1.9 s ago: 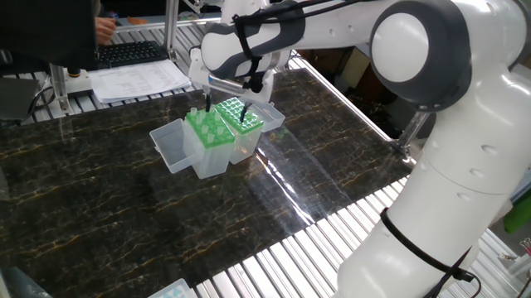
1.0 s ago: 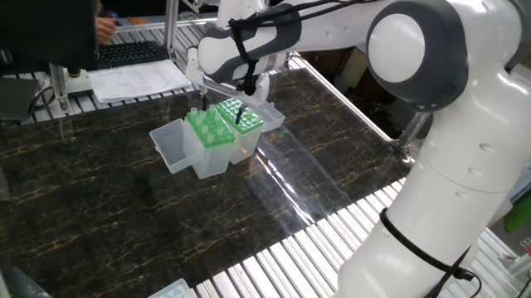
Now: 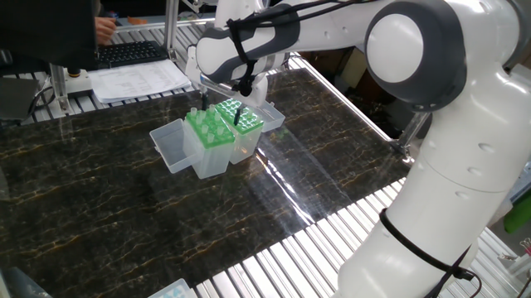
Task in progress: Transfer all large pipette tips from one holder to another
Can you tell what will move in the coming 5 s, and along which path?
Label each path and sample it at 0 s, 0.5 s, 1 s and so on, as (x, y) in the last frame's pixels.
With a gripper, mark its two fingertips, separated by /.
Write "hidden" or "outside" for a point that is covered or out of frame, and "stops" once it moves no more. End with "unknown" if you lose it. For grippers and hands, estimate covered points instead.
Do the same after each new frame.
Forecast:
clear large pipette tip: (214, 137) (214, 137) (214, 137) (215, 136) (217, 136) (215, 134) (212, 131) (212, 128) (215, 123) (220, 115) (224, 108)
gripper: (233, 124)/(205, 111) (234, 124)/(205, 112) (234, 124)/(205, 112) (234, 124)/(205, 112) (234, 124)/(205, 112) (220, 118)/(218, 117) (215, 112)/(213, 112) (215, 111)/(213, 110) (219, 104)/(217, 103) (226, 96)/(223, 95) (230, 90)/(228, 90)

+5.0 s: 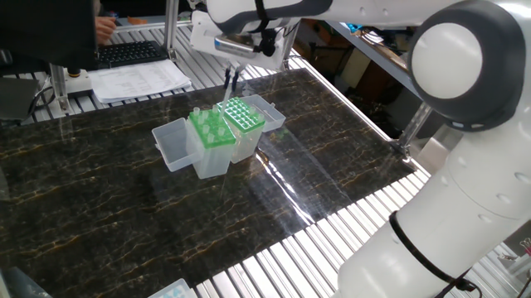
clear large pipette tip: (224, 108) (226, 100) (228, 93) (230, 85) (233, 76) (235, 73) (238, 71) (242, 70) (244, 71) (248, 74) (249, 77)
gripper: (230, 91)/(227, 90) (232, 85)/(230, 85) (235, 77)/(232, 76) (236, 70)/(233, 69) (238, 61)/(236, 60) (240, 59)/(237, 59) (241, 56)/(239, 56) (244, 55)/(242, 55) (248, 55)/(245, 56) (252, 58)/(250, 58) (253, 61)/(251, 61)

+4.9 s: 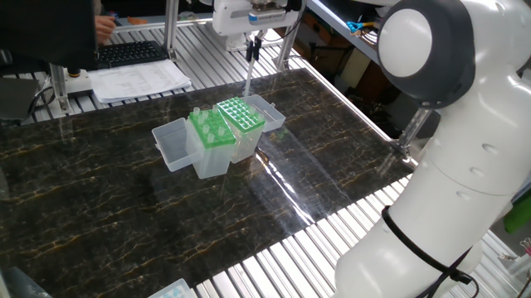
clear large pipette tip: (249, 76) (248, 80) (248, 83) (248, 86) (247, 90) (247, 93) (244, 109) (241, 124) stops
gripper: (253, 60)/(251, 61) (254, 63)/(252, 63) (252, 66)/(250, 66) (251, 68)/(249, 68) (252, 70)/(249, 71) (250, 77)/(248, 78) (250, 77)/(248, 78) (250, 77)/(248, 78) (262, 76)/(235, 81) (259, 79)/(229, 81) (254, 84)/(222, 82)

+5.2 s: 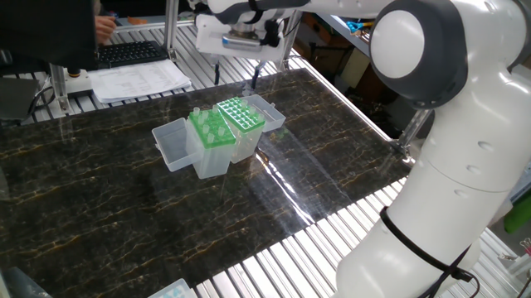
gripper: (250, 88)/(218, 85) (245, 96)/(214, 89) (242, 100)/(211, 93) (236, 106)/(206, 95) (234, 108)/(205, 97) (234, 108)/(205, 97) (234, 108)/(205, 97) (218, 104)/(218, 104) (216, 107)/(216, 107) stops

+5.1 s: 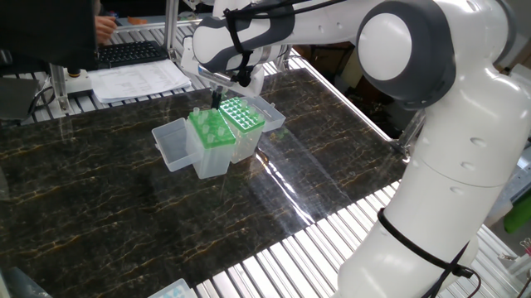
gripper: (215, 108)/(215, 108) (215, 108)/(215, 108) (215, 108)/(215, 108) (215, 108)/(215, 108) (229, 114)/(200, 102) stops

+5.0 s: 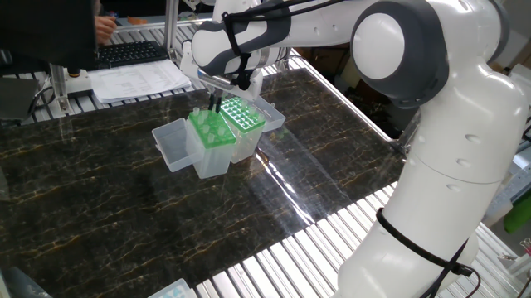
clear large pipette tip: (212, 131) (213, 125) (215, 120) (217, 114) (219, 105) (221, 100) (222, 93) (224, 85) (225, 78) (227, 71) (229, 69)
gripper: (227, 117)/(199, 106) (215, 111)/(213, 110) (219, 102)/(216, 101) (222, 94)/(220, 94) (223, 87)/(221, 86) (225, 82)/(223, 82) (227, 76)/(225, 75) (228, 68)/(226, 68) (230, 59)/(228, 59) (231, 54)/(229, 53) (234, 52)/(231, 52)

